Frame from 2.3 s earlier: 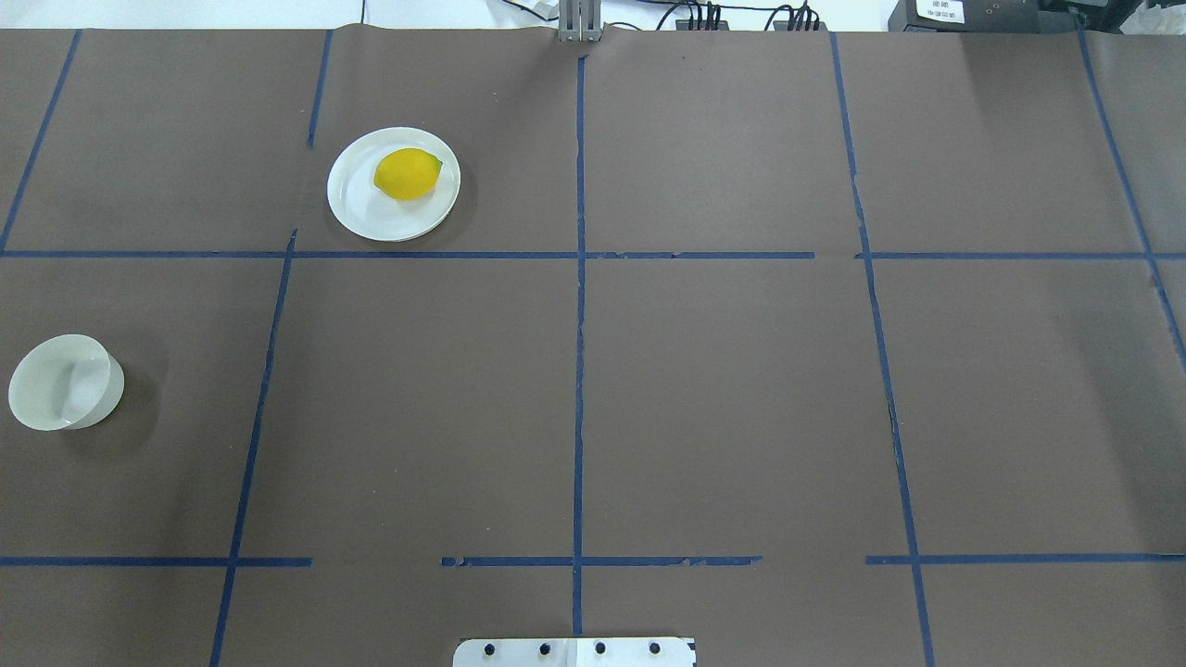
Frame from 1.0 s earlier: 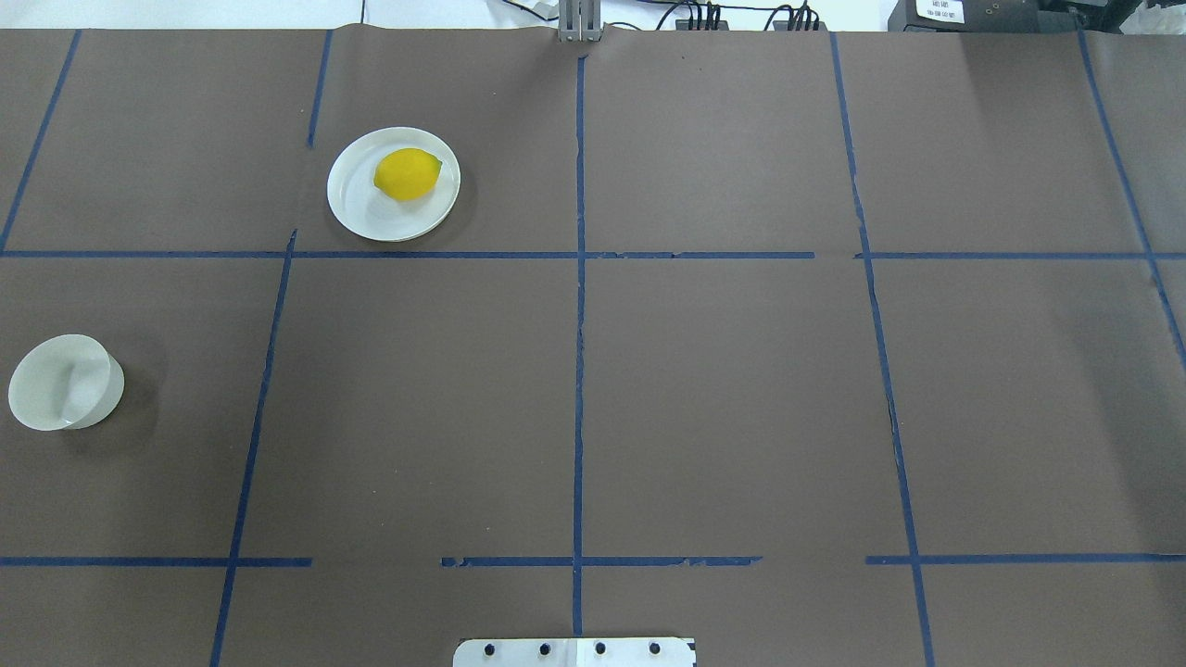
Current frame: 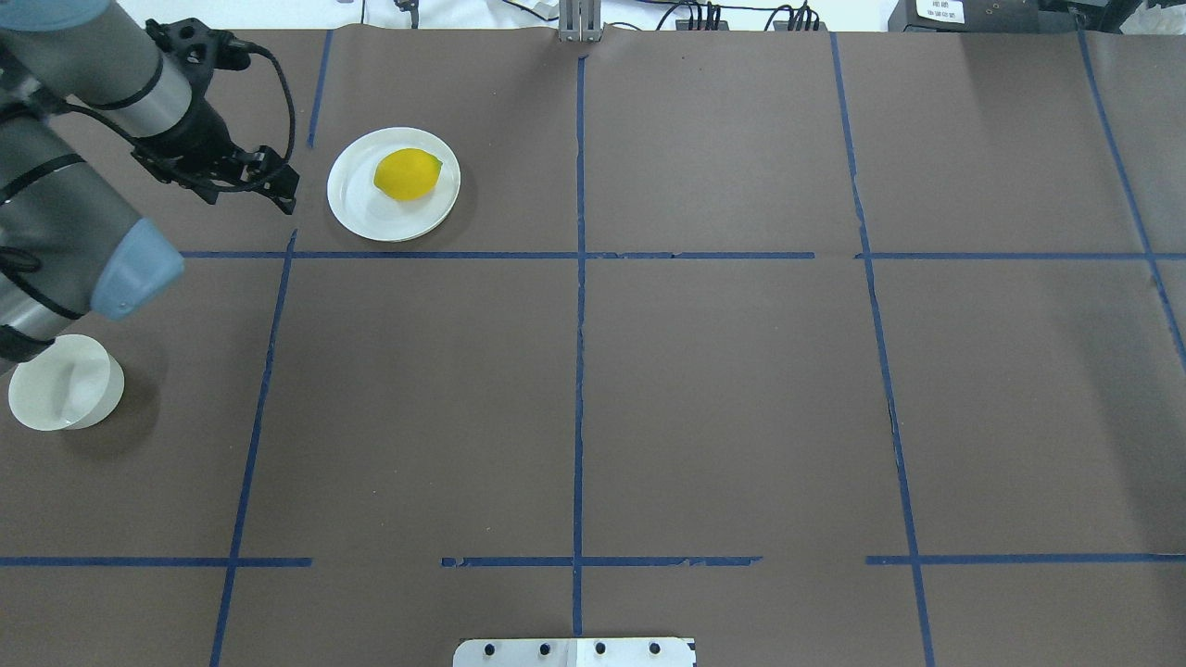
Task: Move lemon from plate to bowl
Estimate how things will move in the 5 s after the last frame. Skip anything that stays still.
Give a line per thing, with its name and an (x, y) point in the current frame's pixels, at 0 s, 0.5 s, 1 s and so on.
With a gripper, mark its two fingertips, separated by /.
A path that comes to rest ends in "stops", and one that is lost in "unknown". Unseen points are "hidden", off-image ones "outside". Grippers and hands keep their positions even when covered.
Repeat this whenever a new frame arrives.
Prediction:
yellow lemon: (408, 174) (408, 174) (408, 174) (408, 174) (408, 174) (408, 174) (408, 175) (395, 160) (344, 170) (233, 229) (131, 286)
black robot gripper: (211, 200)/(289, 209) (307, 178)/(381, 186) (347, 167)/(417, 174) (364, 170)/(431, 177) (369, 172)/(434, 180) (373, 173)/(438, 181) (378, 174)/(440, 184) (366, 156)/(426, 167) (314, 164)/(379, 175) (199, 221)/(271, 231) (100, 278)/(171, 288)

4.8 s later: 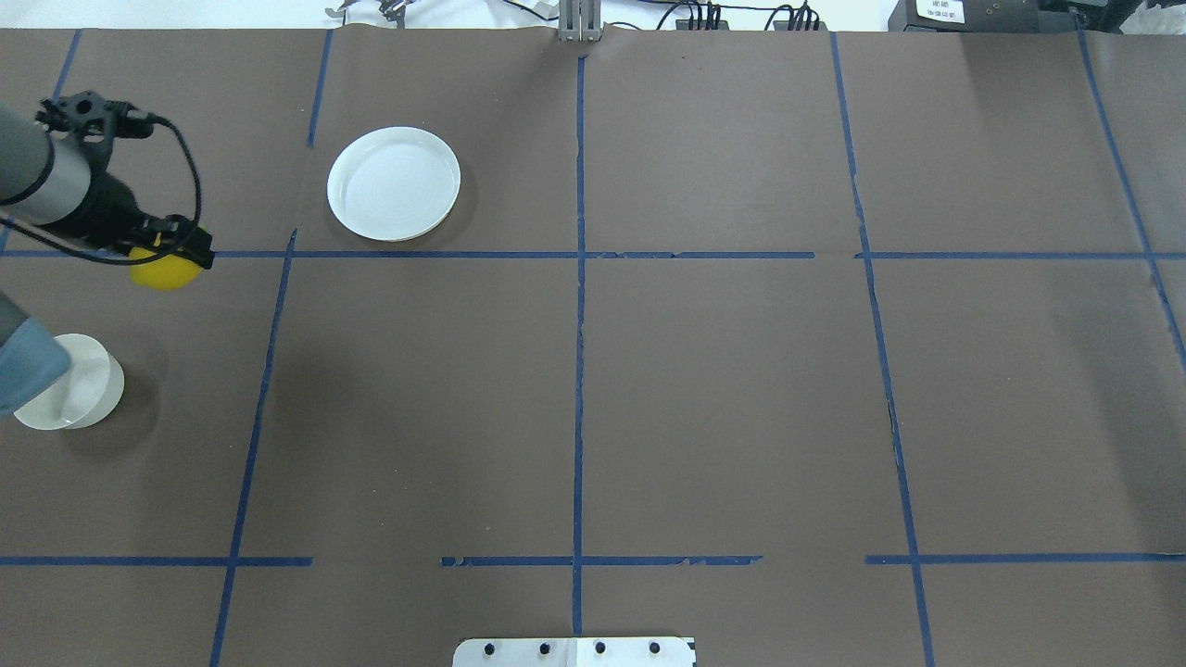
yellow lemon: (165, 265) (78, 320) (18, 358) (22, 361) (27, 363) (41, 364) (56, 365) stops
black robot gripper: (130, 256)/(206, 265) (53, 314)/(117, 323) (0, 355)/(57, 364) (0, 357)/(61, 366) (0, 359)/(64, 368) (0, 343)/(44, 353) (0, 328)/(25, 337) outside outside outside outside

